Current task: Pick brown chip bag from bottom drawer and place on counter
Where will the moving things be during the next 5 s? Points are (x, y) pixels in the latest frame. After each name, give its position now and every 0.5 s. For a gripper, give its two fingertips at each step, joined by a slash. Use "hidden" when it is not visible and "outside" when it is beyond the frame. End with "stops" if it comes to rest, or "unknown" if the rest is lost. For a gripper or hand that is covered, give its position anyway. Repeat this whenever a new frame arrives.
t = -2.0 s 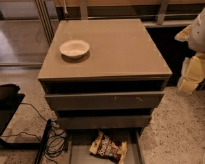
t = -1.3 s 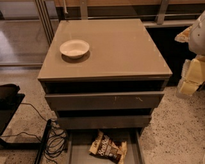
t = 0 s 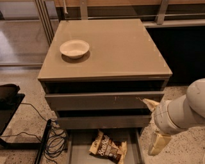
robot gripper with yellow fingers: (143, 100)/(151, 154) (142, 103)/(150, 156) (139, 110)/(146, 162) (139, 118)/(142, 163) (137, 126)/(139, 163) (134, 130)/(135, 163) (133, 129)/(133, 163) (129, 128)/(128, 162) (127, 128)/(124, 161) (125, 129)/(121, 161) (124, 130)/(119, 160)

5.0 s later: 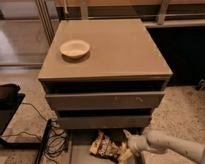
brown chip bag: (109, 149) (109, 149) (109, 149) (109, 149) (108, 150) (107, 151) (107, 151) (107, 151) (107, 152) (111, 151) (113, 150)
robot gripper with yellow fingers: (124, 130)/(119, 160) (122, 133)/(117, 161) (121, 137)/(115, 163) (120, 139)/(114, 163) (117, 142)/(112, 161) (115, 144)/(110, 159) (113, 146)/(110, 157) (112, 147)/(110, 156) (112, 147)/(110, 156) (115, 147)/(114, 155) (118, 146)/(116, 155)

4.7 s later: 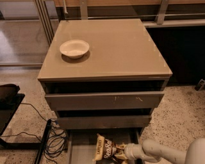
brown chip bag: (111, 151) (114, 150) (117, 145) (121, 139) (125, 133) (127, 127) (130, 122) (138, 108) (142, 92) (140, 89) (138, 85)
robot gripper with yellow fingers: (116, 147)/(115, 155) (119, 146)/(117, 155) (123, 141)/(121, 151) (127, 135)/(126, 145) (132, 128)/(130, 138) (135, 123)/(134, 134) (138, 118)/(137, 129) (147, 101)/(146, 114) (154, 81)/(152, 98) (153, 77)/(152, 94) (152, 72)/(151, 91)

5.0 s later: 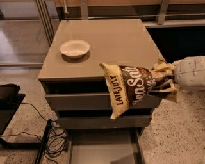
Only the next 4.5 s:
brown chip bag: (138, 85) (132, 66) (126, 53) (123, 46) (124, 45) (125, 44) (126, 45) stops
robot gripper with yellow fingers: (152, 72)/(151, 91) (144, 55)/(141, 71) (137, 45)/(133, 59) (133, 40)/(129, 53) (133, 40)/(129, 51) (134, 40)/(129, 50) (133, 41)/(129, 51) (133, 43)/(129, 53) (134, 42)/(128, 54) (135, 41)/(127, 55)

